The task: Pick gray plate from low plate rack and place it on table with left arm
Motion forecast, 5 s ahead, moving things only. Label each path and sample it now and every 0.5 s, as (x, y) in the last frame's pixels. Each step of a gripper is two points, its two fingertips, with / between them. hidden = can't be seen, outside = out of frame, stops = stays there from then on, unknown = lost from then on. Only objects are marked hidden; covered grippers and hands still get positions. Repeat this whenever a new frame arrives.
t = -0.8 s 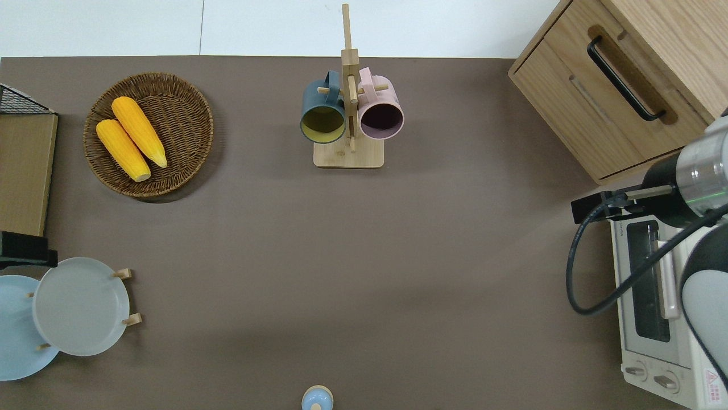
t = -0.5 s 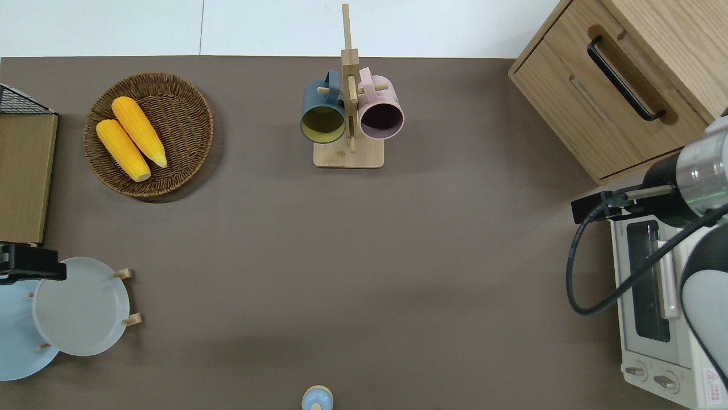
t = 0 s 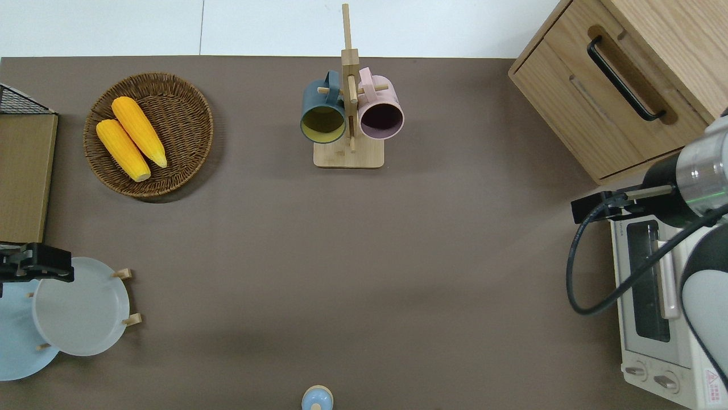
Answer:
gray plate: (81, 306) (81, 306) (81, 306) (80, 306) (75, 306) (59, 304) (94, 292) (153, 277) (188, 280) (200, 285) (206, 286)
left gripper: (72, 269)/(71, 279) (77, 269)/(72, 281) (73, 279)/(67, 293) (65, 284)/(56, 303) (47, 279)/(35, 303) (29, 274)/(19, 295) (56, 276)/(51, 289) (112, 276)/(110, 283) (152, 279)/(151, 287) (167, 283)/(166, 292) (144, 275)/(143, 285)

